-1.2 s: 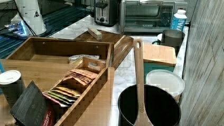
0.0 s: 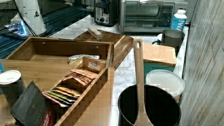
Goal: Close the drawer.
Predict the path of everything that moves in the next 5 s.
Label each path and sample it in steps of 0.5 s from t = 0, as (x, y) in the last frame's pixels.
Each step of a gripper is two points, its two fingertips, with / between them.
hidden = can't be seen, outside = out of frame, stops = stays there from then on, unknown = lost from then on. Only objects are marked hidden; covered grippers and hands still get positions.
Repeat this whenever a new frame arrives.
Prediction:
wooden drawer: (63, 53) (63, 53) (63, 53) (63, 53) (63, 53) (63, 53) (63, 53) (61, 56) (59, 60) (56, 65) hidden
black robot gripper: (105, 16)/(106, 15) (98, 23)/(100, 21) (92, 29)/(93, 28) (87, 36)/(88, 34) (83, 41)/(84, 40) (79, 42)/(80, 41) (75, 43)/(77, 41) (74, 46)/(76, 44) (75, 51)/(76, 49) (76, 55)/(77, 53) (73, 61)/(75, 59)

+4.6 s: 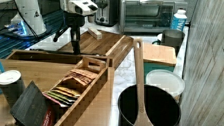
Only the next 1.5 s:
black robot gripper: (76, 56)/(77, 54) (73, 62)/(74, 60) (70, 66)/(72, 64) (70, 66)/(71, 64)

